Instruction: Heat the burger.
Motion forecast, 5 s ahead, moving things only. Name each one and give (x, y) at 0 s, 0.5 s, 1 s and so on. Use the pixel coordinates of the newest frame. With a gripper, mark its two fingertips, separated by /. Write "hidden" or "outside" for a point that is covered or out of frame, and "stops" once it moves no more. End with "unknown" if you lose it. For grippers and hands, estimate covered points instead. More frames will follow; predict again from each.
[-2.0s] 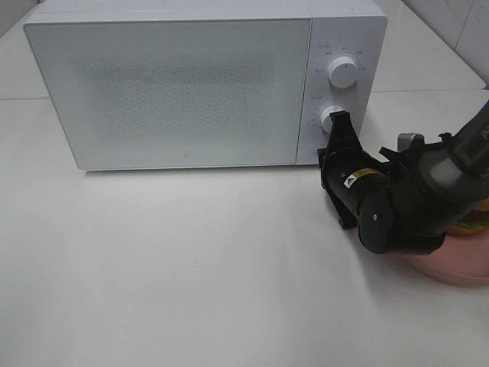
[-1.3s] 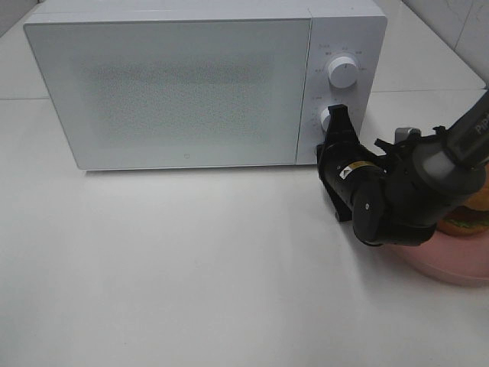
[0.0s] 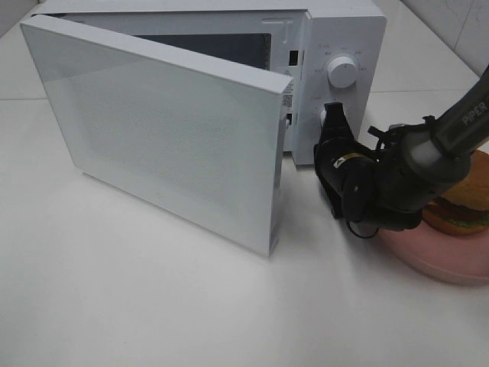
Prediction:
white microwave door: (159, 133) (120, 154) (98, 164) (95, 166) stops
right gripper: (321, 151)/(322, 145) (318, 150)/(319, 144) (302, 145)/(304, 139) (263, 150)/(266, 136) (258, 173)/(260, 143) (280, 173)/(283, 141) (335, 131)/(331, 117) (407, 133)/(381, 98) (453, 131)/(429, 86) outside (435, 185)/(448, 151)

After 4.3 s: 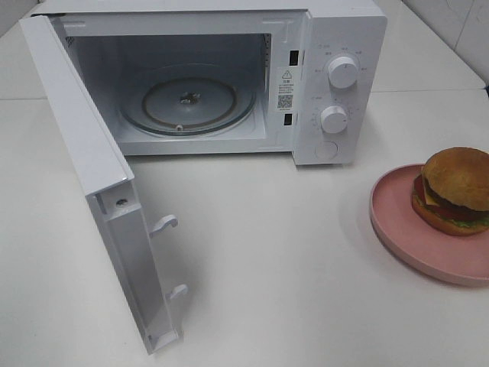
pink plate: (451, 224) (451, 224) (451, 224) (451, 224) (451, 224) (451, 224) (445, 217) (440, 209) (448, 202) (438, 207) (439, 209)
burger: (456, 191) (456, 191) (456, 191) (456, 191) (456, 191) (456, 191) (452, 184) (448, 177) (451, 172) (439, 174) (437, 174)
right gripper: outside (445, 176)/(452, 140) (407, 213)/(434, 184) (367, 249)/(412, 227) (355, 247)/(398, 226) (356, 248)/(392, 226) (372, 241)/(381, 232) (379, 239)/(386, 229) (400, 235)/(405, 225) (405, 242)/(409, 232) (415, 247)/(419, 236)

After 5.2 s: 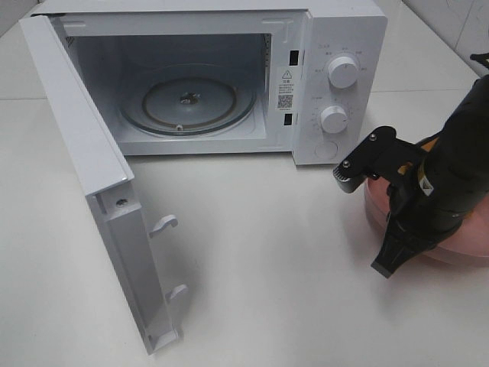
pink plate: (442, 209) (441, 206) (443, 207) (429, 209) (425, 191) (404, 196) (369, 191) (330, 186) (294, 191) (274, 196) (261, 180)
burger: (439, 174) (436, 173) (438, 173) (423, 174) (421, 149) (392, 155) (348, 151) (302, 149) (261, 155) (244, 162) (233, 147)
right gripper: (420, 248)/(424, 237) (426, 246)/(429, 236) (431, 248)/(434, 237) (429, 252)/(432, 241) (439, 235)/(442, 224) (433, 244)/(436, 231) (411, 240)/(412, 227) (380, 234)/(381, 221) (351, 236)/(351, 223) (333, 237)/(334, 225) (318, 218)/(318, 207)

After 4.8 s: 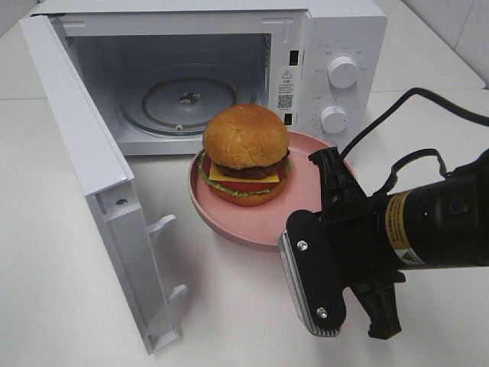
pink plate: (273, 189) (243, 167) (212, 145) (196, 126) (200, 114) (202, 107) (203, 104) stops
burger: (245, 154) (216, 135) (186, 116) (171, 98) (177, 88) (183, 83) (187, 77) stops
right gripper: (331, 227)/(331, 216) (298, 204)/(298, 193) (266, 181)/(266, 170) (243, 160)/(243, 151) (237, 148)/(237, 138) (225, 138)/(225, 130) (217, 133)/(217, 125) (214, 131)/(214, 123) (214, 132)/(216, 120) (216, 136)/(221, 117) (227, 148)/(243, 123)

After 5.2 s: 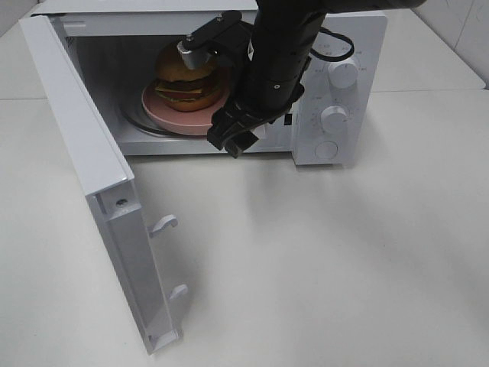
right gripper: (233, 155)/(256, 128) (285, 176)/(329, 151) (352, 139)/(404, 120) outside outside outside outside outside outside outside outside

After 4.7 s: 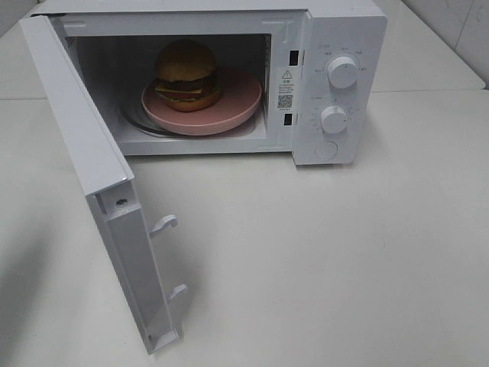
white microwave door: (95, 166) (95, 166) (125, 143) (175, 106) (175, 97) stops
left gripper: outside (44, 117)/(44, 108) (79, 110)/(79, 102) (137, 99)/(138, 91) (205, 102)/(206, 94) (224, 93)/(227, 84) (244, 83)/(247, 73) (264, 73)/(267, 63) outside outside outside

